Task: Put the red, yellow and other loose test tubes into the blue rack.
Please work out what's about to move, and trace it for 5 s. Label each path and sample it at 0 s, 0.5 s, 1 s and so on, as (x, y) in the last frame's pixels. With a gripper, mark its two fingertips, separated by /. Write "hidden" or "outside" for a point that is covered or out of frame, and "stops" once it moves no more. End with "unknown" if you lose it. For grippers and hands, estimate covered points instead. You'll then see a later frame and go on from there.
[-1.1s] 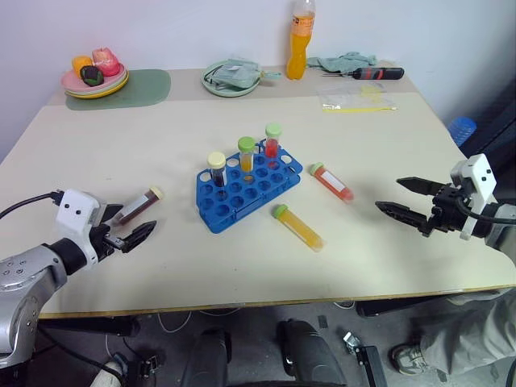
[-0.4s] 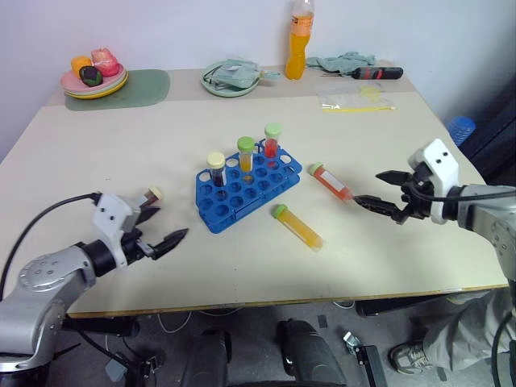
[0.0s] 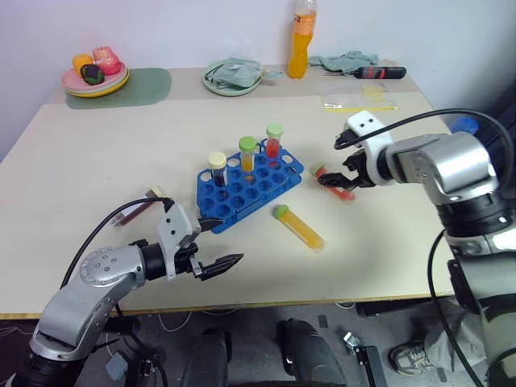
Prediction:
red test tube with green cap: (331, 182) (331, 182) (341, 164) (298, 135) (287, 145) (285, 143) (282, 151) (280, 162) stops
yellow test tube with green cap: (298, 227) (297, 227) (298, 227) (294, 226) (293, 226) (291, 226) (292, 226) (294, 227) (297, 227) (299, 227) (290, 209)
blue test tube rack: (245, 186) (244, 186) (246, 186) (241, 186) stops
left gripper: (225, 220)/(244, 254) (220, 227)/(241, 257) (216, 223)/(238, 254) (198, 198)/(222, 224) (202, 198)/(227, 224) (202, 198)/(228, 223) (203, 197)/(229, 223) (205, 197)/(231, 222) (209, 202)/(234, 229) (212, 211)/(235, 238) (208, 210)/(231, 236)
right gripper: (317, 180)/(342, 164) (318, 188)/(335, 172) (332, 168)/(345, 159) (286, 133)/(306, 132) (277, 143)/(295, 143) (275, 140)/(292, 141) (267, 146)/(291, 142) (277, 169)/(306, 156) (302, 203)/(323, 184) (288, 225)/(307, 208) (279, 209)/(294, 199)

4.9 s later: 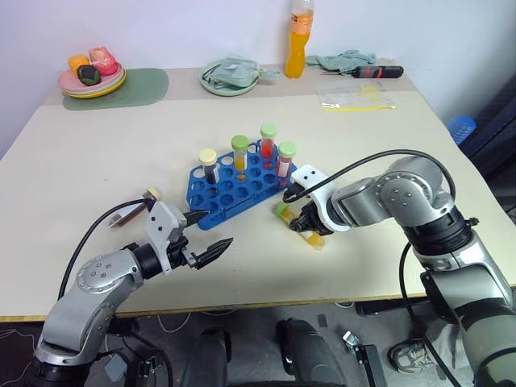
yellow test tube with green cap: (300, 226) (252, 144) (248, 155) (247, 165) (251, 176) (251, 176) (253, 176) (255, 176) (261, 176) stops
dark brown test tube with cream cap: (135, 207) (131, 209) (131, 209) (131, 209) (130, 210) (130, 209) (132, 200) (133, 154) (171, 155) (231, 176) (237, 173)
left gripper: (210, 211)/(234, 238) (197, 206)/(222, 230) (193, 204)/(219, 227) (191, 203)/(217, 225) (175, 200)/(203, 221) (124, 195)/(151, 211) (132, 191)/(148, 200) (134, 150)/(148, 158) (169, 152)/(186, 158) (223, 170)/(241, 175) (228, 169)/(246, 177)
right gripper: (289, 227)/(303, 215) (239, 140)/(259, 132) (237, 151)/(256, 145) (235, 161)/(255, 156) (235, 171)/(262, 155) (244, 192)/(265, 158) (247, 222)/(261, 185) (262, 217)/(281, 184) (276, 220)/(295, 191) (268, 240)/(284, 209) (268, 237)/(285, 206)

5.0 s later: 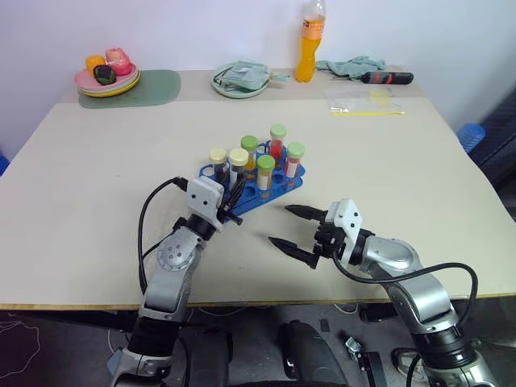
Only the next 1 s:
dark brown test tube with cream cap: (237, 173) (236, 185) (233, 191)
left gripper: (228, 169)/(246, 177) (226, 172)/(256, 188) (185, 191)/(218, 218)
right gripper: (268, 237)/(285, 206) (266, 235)/(282, 206) (298, 232)/(313, 202)

